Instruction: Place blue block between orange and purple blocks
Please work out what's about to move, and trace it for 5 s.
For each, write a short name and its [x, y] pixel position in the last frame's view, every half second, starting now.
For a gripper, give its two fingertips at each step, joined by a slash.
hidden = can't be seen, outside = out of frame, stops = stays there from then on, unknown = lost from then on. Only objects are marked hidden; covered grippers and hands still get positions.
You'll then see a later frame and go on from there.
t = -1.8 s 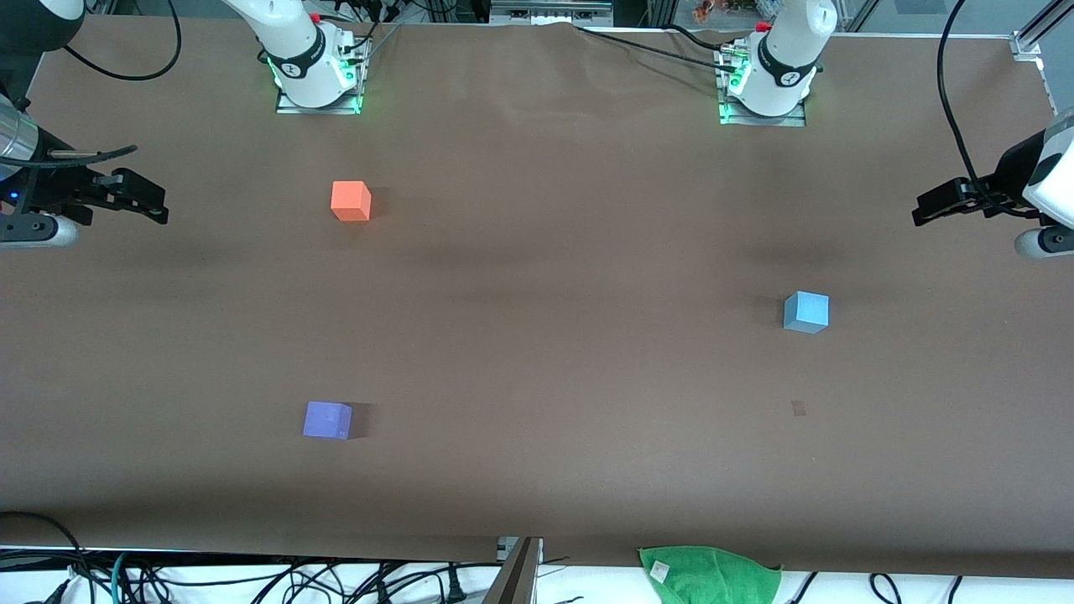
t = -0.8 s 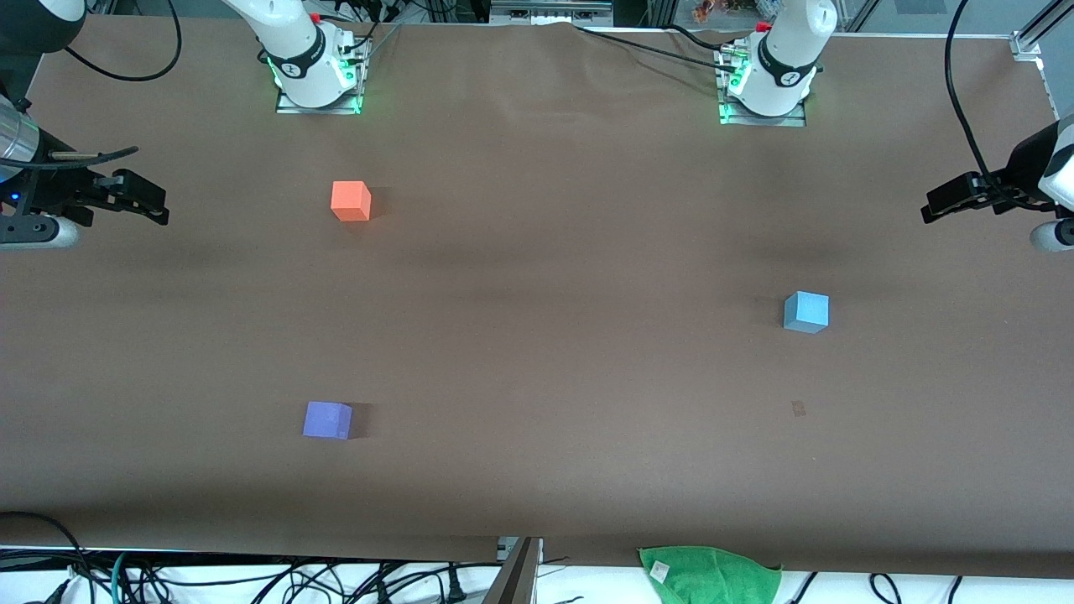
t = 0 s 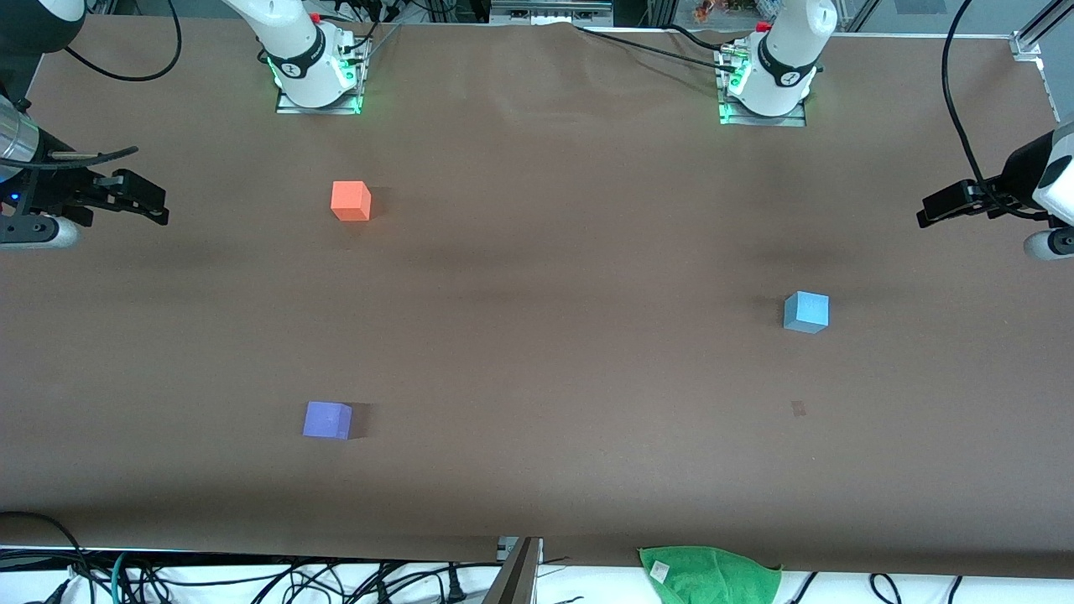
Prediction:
light blue block: [807, 312] [807, 312] [807, 312] [807, 312] [807, 312] [807, 312] [807, 312] [807, 312] [807, 312] [807, 312] [754, 311]
robot's left gripper: [922, 220]/[984, 211] [912, 227]/[973, 218] [893, 237]/[952, 228] [840, 297]/[891, 289] [797, 322]/[842, 320] [798, 316]/[842, 317] [791, 312]/[835, 314] [793, 304]/[837, 307] [787, 301]/[830, 307] [791, 308]/[823, 313] [769, 307]/[798, 313]

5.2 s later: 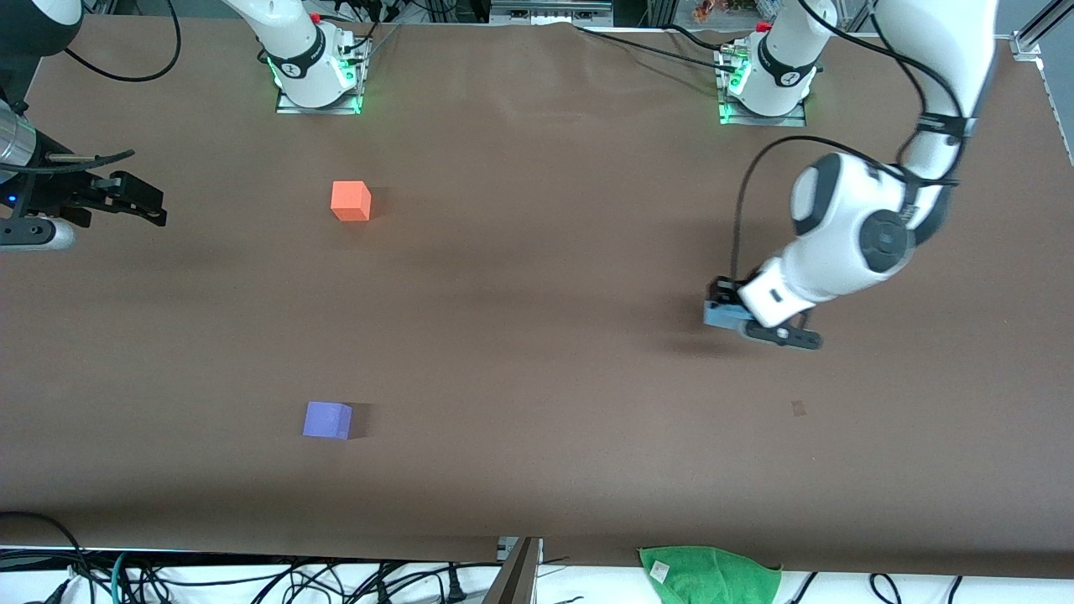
light blue block: [727, 310] [587, 280] [496, 260] [489, 267] stops
robot's left gripper: [714, 303]/[742, 309] [568, 270]/[597, 270] [478, 254]/[505, 251] [482, 261]/[509, 258] [475, 261]/[518, 256] [490, 279]/[532, 271] [534, 299]/[579, 288] [596, 328]/[642, 317] [688, 241]/[742, 229] [857, 192]/[917, 180] [871, 214]/[930, 206]
robot's right gripper: [92, 221]/[161, 220] [91, 221]/[160, 220] [91, 221]/[159, 220] [91, 221]/[159, 220] [91, 221]/[160, 220] [91, 221]/[160, 220] [91, 221]/[160, 220] [99, 224]/[167, 222] [164, 244]/[225, 239] [312, 274]/[367, 275] [416, 279]/[465, 288]

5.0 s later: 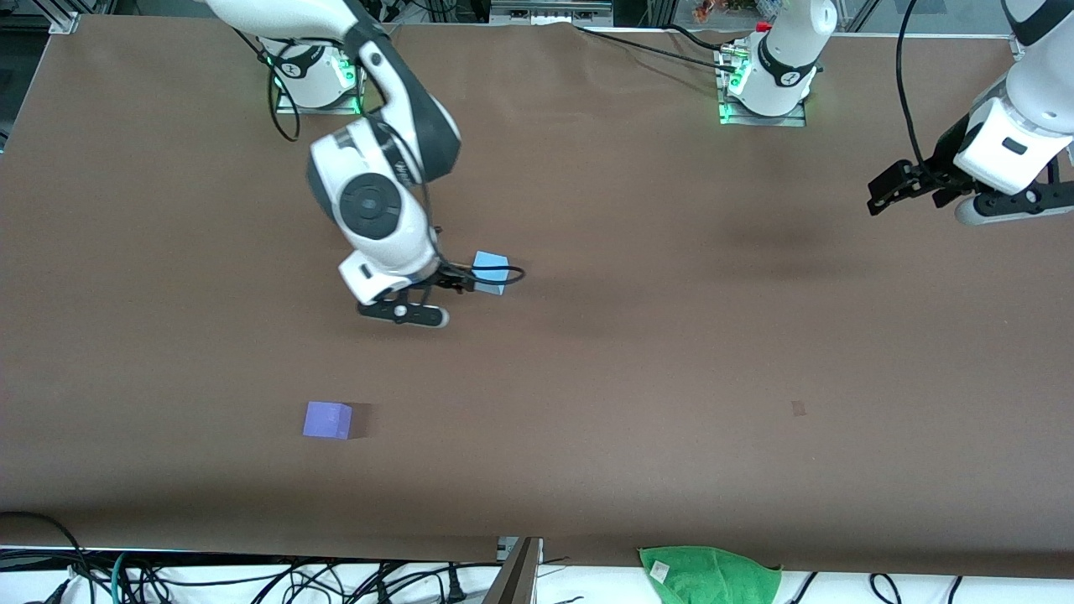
light blue block: [488, 273] [488, 273] [488, 273] [488, 273] [488, 273] [469, 286] [380, 299] [335, 302] stops
robot's left gripper: [872, 210]/[932, 202] [878, 255]/[937, 248] [878, 256]/[938, 251] [876, 258]/[937, 257] [869, 256]/[930, 257] [865, 255]/[927, 257] [881, 258]/[945, 259] [892, 259]/[957, 259] [893, 260]/[958, 260] [886, 274]/[949, 272] [880, 275]/[943, 274]
robot's right gripper: [409, 280]/[459, 288] [454, 273]/[498, 287] [462, 267]/[503, 283] [467, 261]/[507, 277] [467, 264]/[505, 280] [473, 273]/[498, 283] [342, 295]/[373, 299] [304, 296]/[333, 296] [311, 300]/[339, 299] [318, 304]/[346, 303] [285, 310]/[332, 309]

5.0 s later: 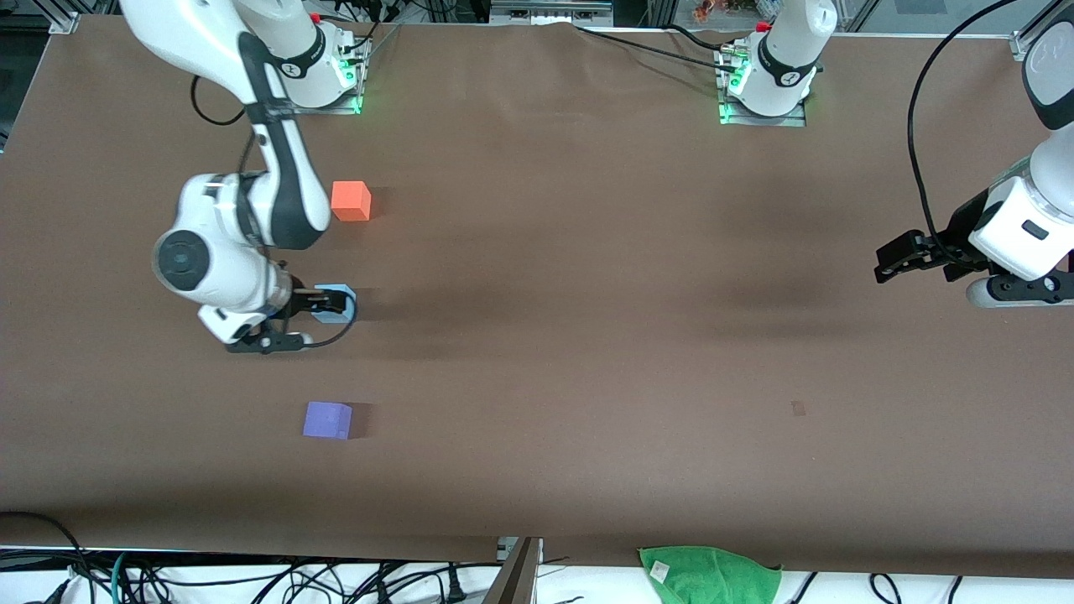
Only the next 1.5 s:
robot's right gripper: [290, 310]/[336, 308] [217, 290]/[272, 286] [166, 249]/[230, 241] [137, 224]/[200, 212]

